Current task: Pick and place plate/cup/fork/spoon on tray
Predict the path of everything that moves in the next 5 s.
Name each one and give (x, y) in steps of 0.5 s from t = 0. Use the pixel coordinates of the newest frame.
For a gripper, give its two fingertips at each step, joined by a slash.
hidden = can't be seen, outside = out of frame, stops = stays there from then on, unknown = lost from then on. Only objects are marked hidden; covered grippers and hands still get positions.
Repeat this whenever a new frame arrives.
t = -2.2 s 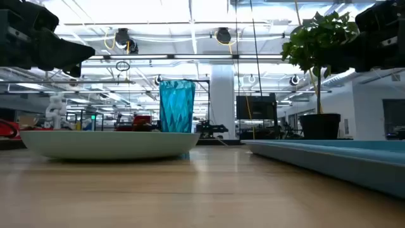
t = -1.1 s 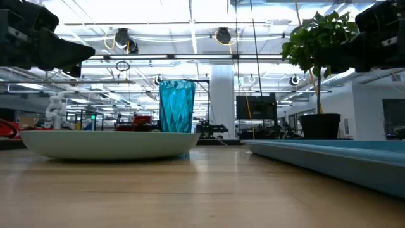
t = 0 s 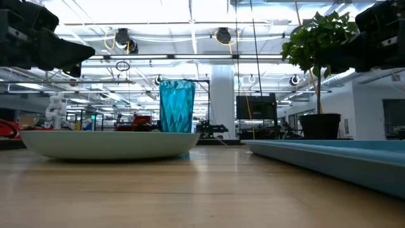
robot's left gripper: (93, 52)/(91, 51) (93, 52)/(91, 51) (93, 52)/(91, 51) (93, 52)/(91, 51) (93, 51)/(91, 50) outside outside outside outside (179, 41)/(178, 38) (173, 80)/(171, 80)
robot's right gripper: (317, 60)/(317, 60) (317, 60)/(317, 60) (317, 60)/(317, 60) (317, 60)/(317, 60) (317, 60)/(317, 60) (317, 60)/(317, 60) (317, 58)/(317, 58) (314, 52)/(314, 52) (314, 52)/(314, 52) (314, 58)/(314, 58) (315, 63)/(315, 63)

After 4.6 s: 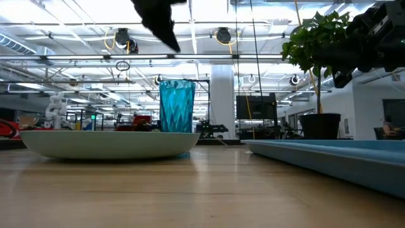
blue faceted cup: (177, 118) (177, 118) (175, 118) (196, 76) (235, 13) (245, 43) (255, 73) (265, 103) (273, 103) stops
robot's left gripper: (177, 54)/(176, 52) (173, 83)/(170, 83) (172, 86)/(170, 86) (190, 45)/(190, 45) outside (253, 12)/(253, 12) (257, 58)/(257, 58) (258, 65)/(258, 65) (259, 45)/(260, 42) outside outside
robot's right gripper: (315, 59)/(315, 60) (315, 63)/(315, 63) (314, 64)/(314, 64) (314, 62)/(314, 62) (319, 55)/(319, 55) (316, 30)/(316, 30) (316, 32)/(316, 32) (316, 34)/(316, 34) (316, 34)/(316, 34) (316, 36)/(316, 36) (316, 44)/(316, 44)

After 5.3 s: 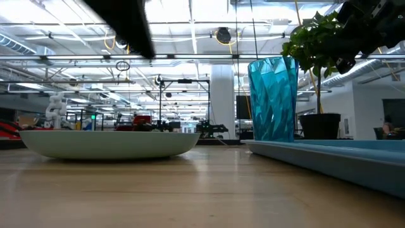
pale green plate: (109, 145) (109, 145) (109, 144) (130, 104) (154, 24) (186, 2) (197, 3) (194, 2) (187, 0) hidden hidden
robot's left gripper: (156, 65)/(155, 65) (136, 124)/(135, 131) (117, 151)/(115, 158) (130, 91)/(130, 92) (165, 4)/(165, 4) outside outside outside outside outside outside
robot's right gripper: (316, 44)/(316, 44) (316, 46)/(316, 46) (317, 30)/(317, 30) outside outside outside outside outside outside outside outside

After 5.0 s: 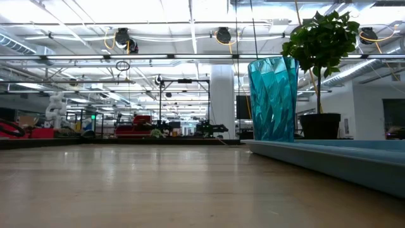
pale green plate: hidden hidden hidden (285, 0) (319, 18) (368, 56) (383, 116) (383, 127) (386, 141) stops
robot's right gripper: outside outside outside outside outside outside outside outside outside outside (391, 154)/(390, 153)

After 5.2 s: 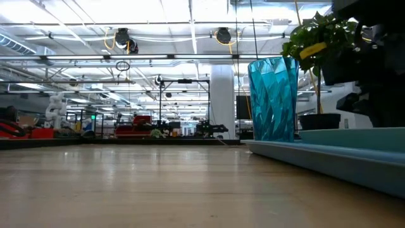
pale green plate: (386, 144) (377, 143) stops
blue plastic fork: hidden hidden hidden hidden hidden hidden hidden hidden hidden (305, 33) (332, 18)
teal plastic spoon: hidden hidden hidden hidden hidden hidden hidden hidden hidden (312, 36) (340, 21)
robot's left gripper: outside outside outside (163, 22)/(169, 25) (140, 54)/(145, 60) (154, 56)/(158, 57) (156, 57)/(160, 58) (156, 57)/(160, 58) (158, 55)/(162, 56) (163, 51)/(167, 50) (164, 45)/(169, 42)
robot's right gripper: (383, 158)/(382, 158) (369, 141)/(369, 141) (332, 101)/(332, 101) (290, 97)/(290, 97) (266, 99)/(266, 99) (251, 119)/(251, 118) (247, 138)/(247, 137) (249, 142)/(249, 142) (251, 99)/(251, 99) (274, 43)/(274, 43) (312, 8)/(312, 8)

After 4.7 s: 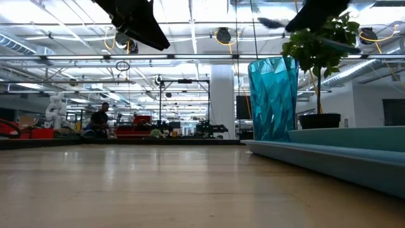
pale green plate: (377, 144) (377, 144) (377, 144) (376, 144) (373, 144) (370, 144) (369, 144) (369, 144) (369, 144) (367, 144) (364, 143)
blue plastic fork: (305, 33) (353, 12) (383, 11) hidden hidden hidden hidden hidden hidden hidden hidden
teal plastic spoon: (312, 36) (362, 15) (391, 14) hidden hidden hidden hidden hidden hidden hidden hidden
robot's left gripper: (164, 48)/(168, 47) (165, 44)/(169, 41) (166, 35)/(172, 29) (174, 15)/(180, 4) stops
robot's right gripper: (288, 24)/(288, 24) (341, 13)/(341, 13) outside outside outside outside outside outside outside outside outside

